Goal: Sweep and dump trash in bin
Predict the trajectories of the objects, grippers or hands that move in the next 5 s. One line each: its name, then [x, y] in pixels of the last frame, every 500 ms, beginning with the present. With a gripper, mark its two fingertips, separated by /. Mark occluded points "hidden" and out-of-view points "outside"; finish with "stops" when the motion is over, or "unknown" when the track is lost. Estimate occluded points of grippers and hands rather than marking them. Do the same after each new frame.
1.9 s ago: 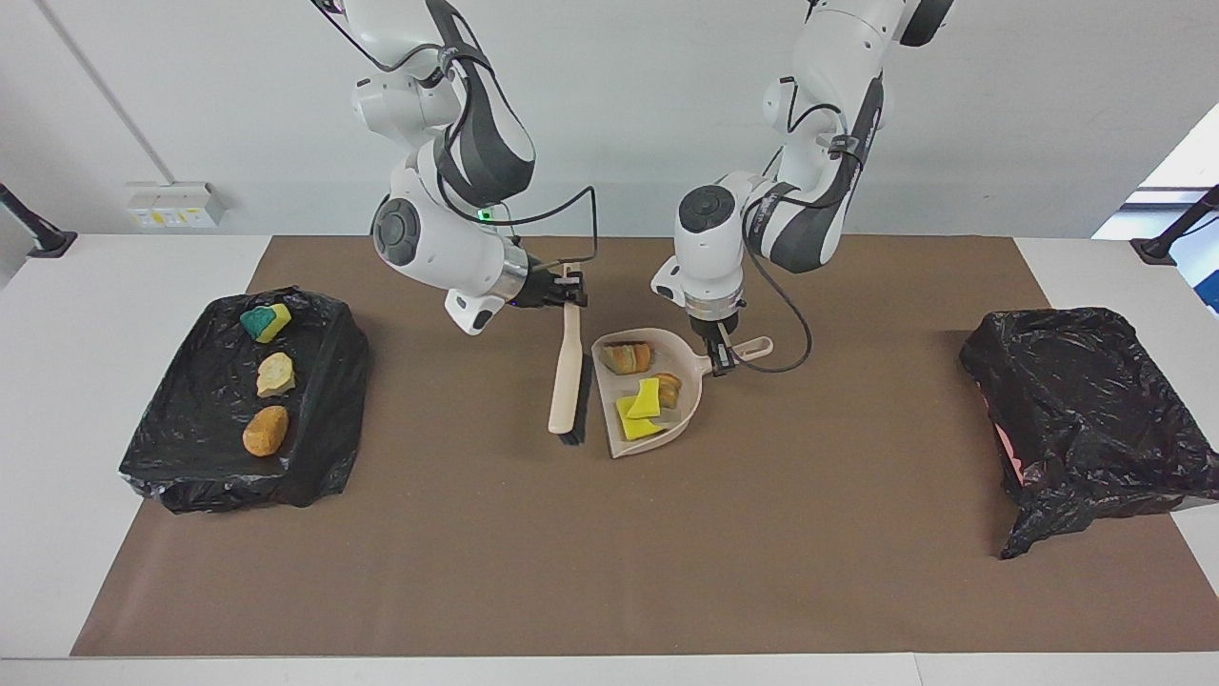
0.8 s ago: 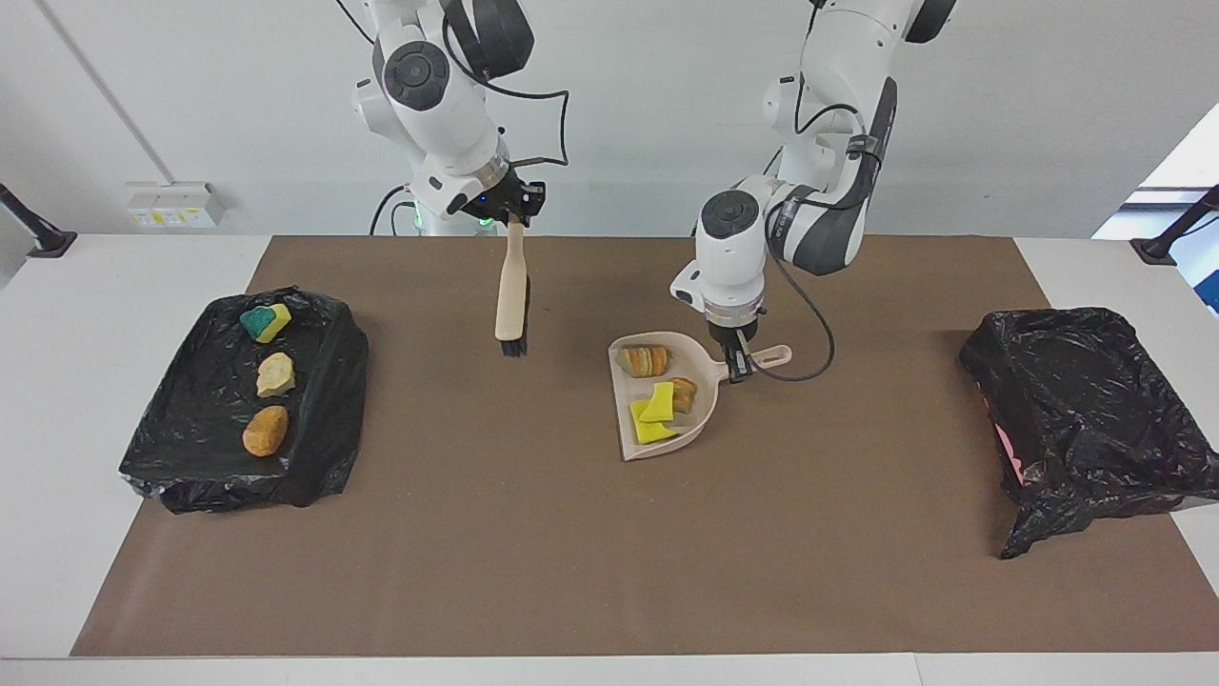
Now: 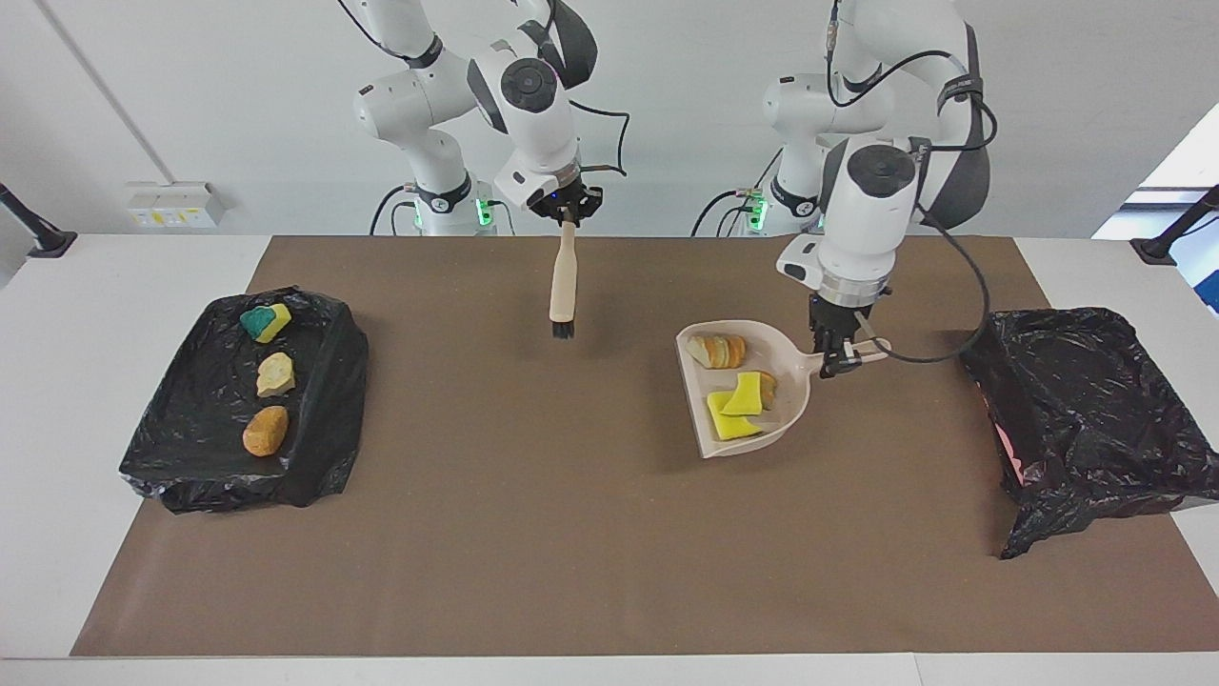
beige hand brush: [564, 274] [597, 279] stops
beige dustpan: [756, 383] [876, 365] [990, 341] [1096, 325] [1162, 331] [1176, 341] [1181, 350] [1193, 346] [1211, 332] [1156, 356] [1043, 395]
striped oblong pastry: [716, 351] [830, 330] [937, 308] [1035, 295] [1105, 303] [1114, 316] [1110, 329] [1065, 366] [1068, 375] hidden hidden
small brown bun: [760, 389] [875, 367] [989, 342] [1092, 326] [1163, 333] [1162, 351] [1149, 369] [1115, 373] [1125, 392] hidden hidden
yellow-green sponge wedge: [745, 394] [875, 378] [1002, 352] [1114, 336] [1184, 344] [1163, 378] [1125, 417] [1073, 398] [1089, 400] hidden hidden
long yellow sponge piece: [729, 417] [856, 399] [978, 376] [1089, 361] [1158, 369] [1130, 386] [1085, 404] [1123, 425] [1142, 427] stops
robot's left gripper: [825, 360]/[831, 376] [951, 342]/[961, 358] [1064, 314]/[1077, 329] [1165, 294]/[1181, 309] outside outside outside outside outside outside [1133, 352]/[1149, 369]
robot's right gripper: [564, 224]/[577, 224] [600, 235]/[613, 236] [605, 244]/[618, 245] [603, 247]/[615, 247] [592, 243]/[631, 244] [577, 262]/[624, 264] [484, 302]/[538, 307] [387, 268]/[450, 274] [323, 219]/[389, 227] [264, 210]/[330, 219] [257, 211]/[323, 219]

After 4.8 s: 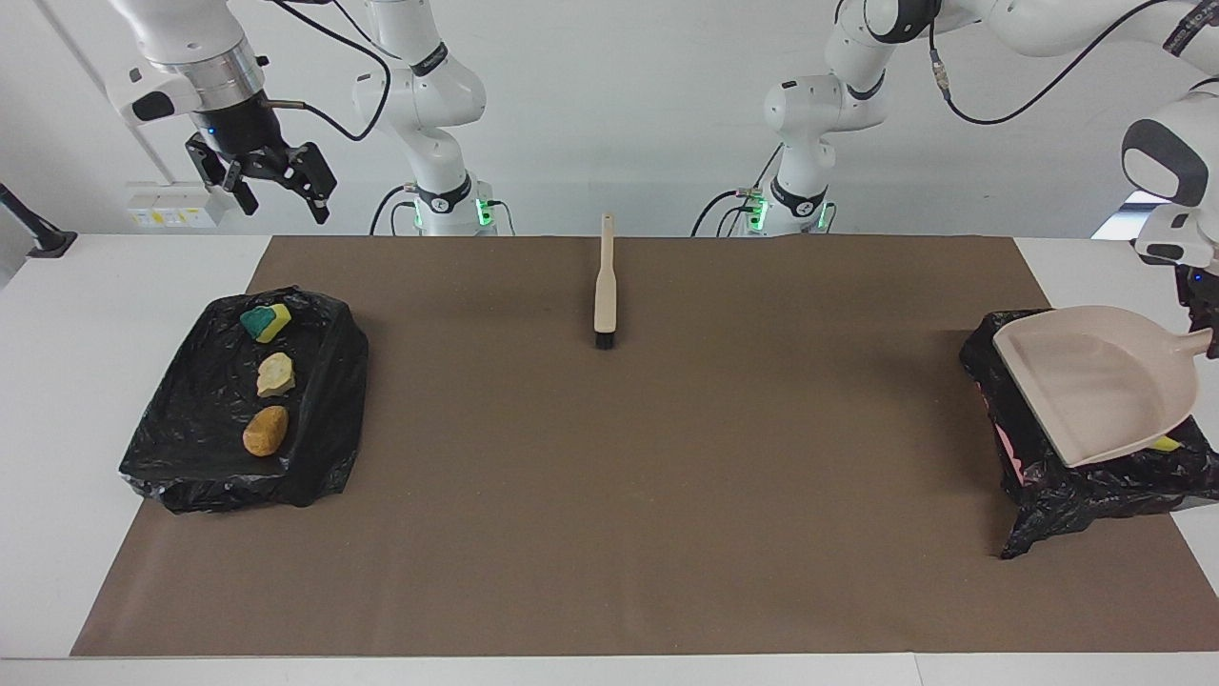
beige dustpan: [1103, 379] [966, 415] [871, 432] [787, 445] [716, 453] [666, 467] [629, 473] [611, 468] [603, 464] stops
robot's left gripper: [1203, 335]/[1217, 352] [1035, 362]/[1053, 378] [904, 364]/[924, 375] [792, 376]/[812, 381] [701, 386]/[720, 387] [655, 401]/[674, 402] [619, 410]/[638, 411] [608, 406]/[626, 407] [603, 404]/[621, 405] [596, 402]/[627, 405] [623, 401]/[681, 403]

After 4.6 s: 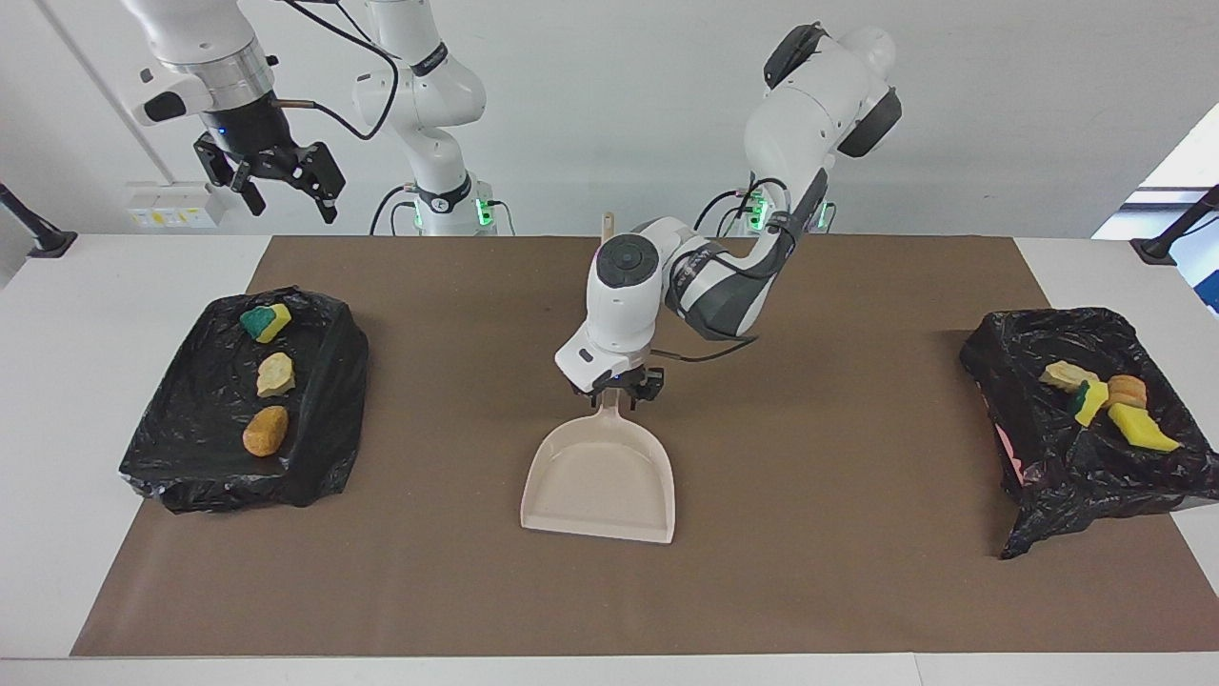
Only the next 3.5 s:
robot's left gripper: [596, 403]/[631, 406] [647, 397]/[706, 399] [730, 371]/[792, 369] [824, 318]/[890, 318] [898, 254]/[965, 260] [933, 218]/[1001, 224] [949, 204]/[1018, 212] unknown

